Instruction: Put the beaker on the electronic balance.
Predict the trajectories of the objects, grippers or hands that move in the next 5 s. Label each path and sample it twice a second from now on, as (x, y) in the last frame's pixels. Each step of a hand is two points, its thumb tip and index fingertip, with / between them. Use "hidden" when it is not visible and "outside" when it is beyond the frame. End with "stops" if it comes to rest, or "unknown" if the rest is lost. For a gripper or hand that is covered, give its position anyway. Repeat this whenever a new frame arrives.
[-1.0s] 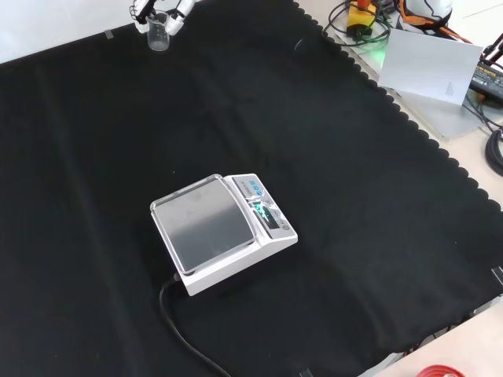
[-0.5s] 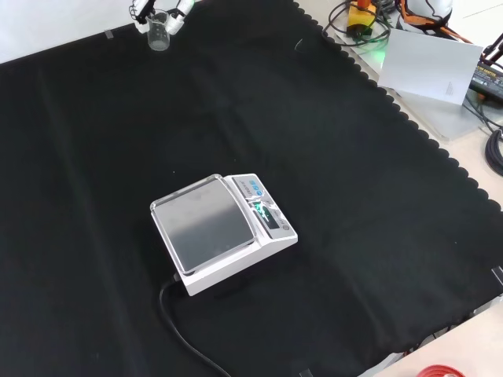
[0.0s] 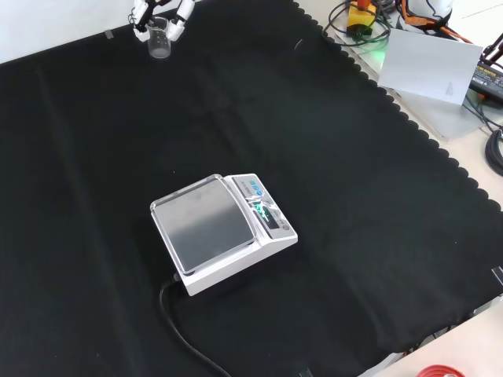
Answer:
clear glass beaker: (159, 38) (161, 49) (164, 63) (168, 79) (178, 100) (189, 122) (198, 145) (204, 166) (208, 181) (210, 191) (207, 201)
white five-fingered robot hand: (171, 38)/(147, 38) (174, 49)/(150, 51) (178, 61)/(155, 65) (183, 76)/(159, 83) (194, 96)/(171, 106) (206, 117)/(183, 130) (216, 139)/(194, 154) (222, 160)/(199, 177) (227, 175)/(204, 193) (227, 185)/(206, 204) (221, 193)/(201, 212)

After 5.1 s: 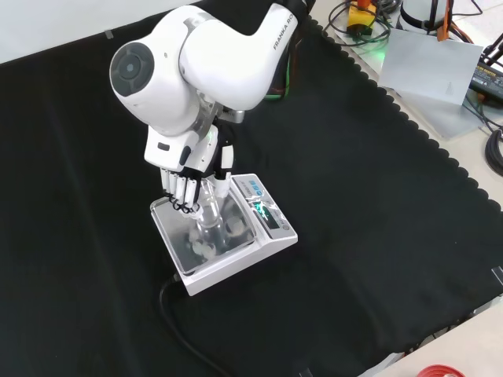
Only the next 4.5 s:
white five-fingered robot hand: (220, 195)/(200, 214) (219, 193)/(197, 212) (218, 195)/(196, 214) (218, 198)/(196, 217) (220, 198)/(192, 218) (225, 194)/(188, 218) (231, 189)/(184, 218) (235, 177)/(179, 206) (234, 140)/(174, 163) (230, 109)/(171, 127)

